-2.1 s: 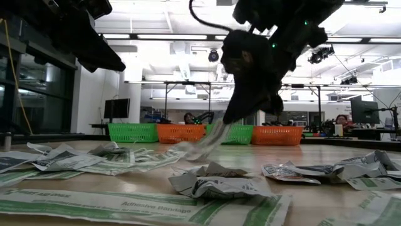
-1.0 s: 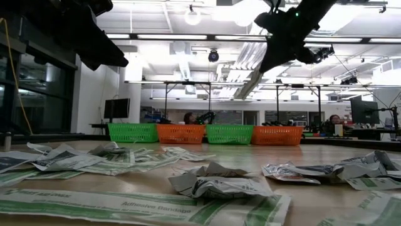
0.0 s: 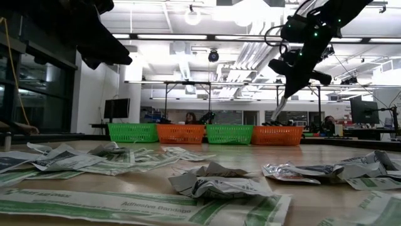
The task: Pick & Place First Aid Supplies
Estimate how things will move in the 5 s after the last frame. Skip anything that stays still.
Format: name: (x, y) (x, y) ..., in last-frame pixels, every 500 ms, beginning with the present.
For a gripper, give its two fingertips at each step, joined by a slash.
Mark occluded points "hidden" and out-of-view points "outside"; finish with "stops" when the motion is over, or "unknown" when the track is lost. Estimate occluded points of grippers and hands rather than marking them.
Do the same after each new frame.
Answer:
long green and white bandage packet: (279, 109) (276, 114) (274, 119) hidden hidden hidden hidden hidden hidden hidden hidden
robot's left gripper: (131, 60)/(129, 53) (131, 60)/(129, 53) (132, 61)/(129, 53) (132, 61)/(130, 53) (132, 61)/(130, 53) (129, 60)/(127, 52) (128, 76)/(124, 69) (128, 74)/(124, 66) (127, 72)/(122, 63) (131, 45)/(126, 35) (130, 44)/(125, 35)
robot's right gripper: (285, 98)/(285, 98) (284, 105)/(284, 105) (281, 110)/(281, 110) (277, 108)/(282, 111) (261, 91)/(268, 97) (238, 72)/(243, 80) (226, 78)/(230, 90) (187, 115)/(188, 122) (187, 122)/(183, 122) (184, 131)/(180, 131) (180, 143)/(174, 143)

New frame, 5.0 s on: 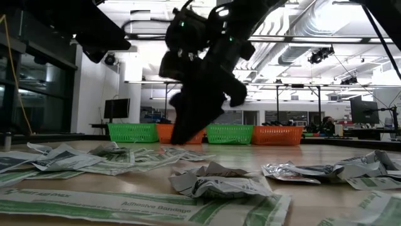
small white packet with red print: (176, 151) (175, 151) (174, 151) (174, 122) (173, 97) (169, 87) (166, 84) (165, 84) (163, 89) stops
small green and white bandage packet: (195, 156) (177, 153) (176, 153) (181, 120) (184, 91) (179, 81) (176, 78) (175, 78) (172, 94) (168, 122) (177, 151)
robot's left gripper: (130, 44)/(125, 35) (129, 46)/(124, 36) (129, 46)/(125, 36) (129, 44)/(125, 34) (130, 57)/(127, 50) (134, 78)/(136, 72) (150, 85)/(153, 79) (156, 86)/(157, 81) (155, 85)/(155, 85) (150, 93)/(150, 93) (151, 91)/(151, 91)
robot's right gripper: (180, 143)/(174, 143) (182, 155)/(177, 153) (181, 155)/(180, 155) (176, 123)/(176, 123) (177, 95)/(177, 95) (171, 82)/(171, 82) (169, 80)/(169, 80) (169, 80)/(169, 80) (169, 80)/(169, 80) (173, 83)/(173, 83) (192, 82)/(193, 84)

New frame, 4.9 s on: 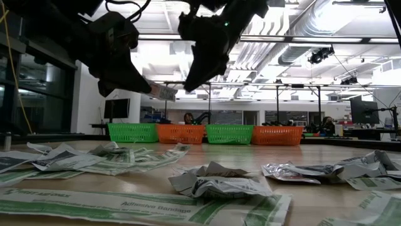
small white packet with red print: (161, 92) (164, 90) (163, 84) (157, 88) (150, 86) (170, 90) (207, 98) (226, 112) hidden hidden hidden
robot's left gripper: (151, 91)/(151, 91) (155, 91)/(155, 91) (158, 83)/(158, 83) (151, 90)/(151, 90) (144, 83)/(144, 83) (165, 84)/(165, 84) (205, 96)/(205, 96) (223, 113)/(223, 113) (224, 117)/(224, 117) (226, 112)/(228, 107) (198, 100)/(197, 97)
robot's right gripper: (187, 88)/(188, 89) (229, 71)/(230, 73) (250, 80)/(250, 83) (258, 75)/(258, 77) (252, 75)/(252, 78) (257, 81)/(257, 83) (262, 85)/(263, 86) (264, 85)/(264, 86) (264, 85)/(264, 86) (264, 85)/(264, 86) (267, 83)/(267, 84)

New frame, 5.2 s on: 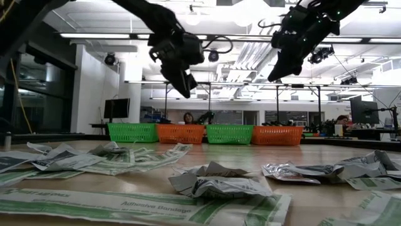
small green and white bandage packet: (177, 151) (177, 151) (177, 151) (177, 151) (177, 151) (177, 151) (178, 147) (179, 142) (180, 137) (221, 90) (238, 55)
robot's left gripper: (187, 97)/(184, 93) (192, 109)/(182, 103) (194, 126)/(183, 117) (190, 143)/(180, 134) (186, 151)/(176, 143) (183, 154)/(173, 147) (179, 155)/(176, 153) (176, 155)/(176, 154) (185, 132)/(185, 132) (219, 79)/(219, 79) (230, 49)/(230, 49)
robot's right gripper: (268, 80)/(268, 81) (268, 80)/(269, 81) (268, 79)/(269, 81) (268, 78)/(268, 80) (268, 78)/(268, 80) (268, 78)/(269, 80) (269, 79)/(270, 81) (269, 79)/(270, 81) (269, 79)/(269, 81) (262, 70)/(262, 73) (250, 52)/(251, 58)

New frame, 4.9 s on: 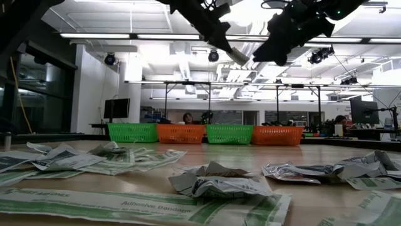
small green and white bandage packet: (237, 56) (241, 50) (241, 49) (241, 49) (241, 49) (243, 53) (249, 63) (258, 74) (263, 92) (268, 105) (273, 118)
robot's left gripper: (230, 51)/(230, 51) (232, 45)/(232, 45) (232, 44)/(232, 44) (233, 44)/(233, 44) (233, 44)/(233, 44) (220, 36)/(225, 37) (206, 37)/(210, 38) (216, 56)/(219, 56) (193, 54)/(196, 52) (173, 52)/(174, 48) (173, 49)/(173, 45)
robot's right gripper: (252, 55)/(252, 60) (246, 45)/(247, 51) (242, 48)/(243, 53) (242, 49)/(242, 49) (242, 49)/(242, 49) (246, 57)/(246, 57) (251, 67)/(251, 67) (263, 78)/(263, 78) (268, 96)/(268, 96) (276, 118)/(276, 118) (279, 121)/(280, 121)

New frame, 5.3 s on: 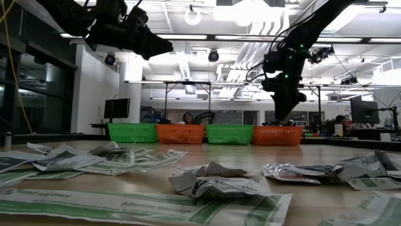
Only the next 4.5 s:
robot's left gripper: (173, 48)/(172, 44) (171, 55)/(168, 50) (167, 67)/(163, 62) (165, 83)/(160, 74) (164, 124)/(159, 114) (174, 136)/(172, 126) (163, 150)/(160, 142) (157, 154)/(154, 145) (161, 154)/(158, 146) (174, 170)/(171, 162)
robot's right gripper: (278, 119)/(281, 120) (277, 107)/(282, 109) (273, 82)/(277, 84) (267, 73)/(269, 77) (281, 48)/(280, 53) (295, 37)/(293, 42) (312, 44)/(309, 50) (314, 42)/(311, 48) (312, 40)/(309, 46) (310, 36)/(307, 43)

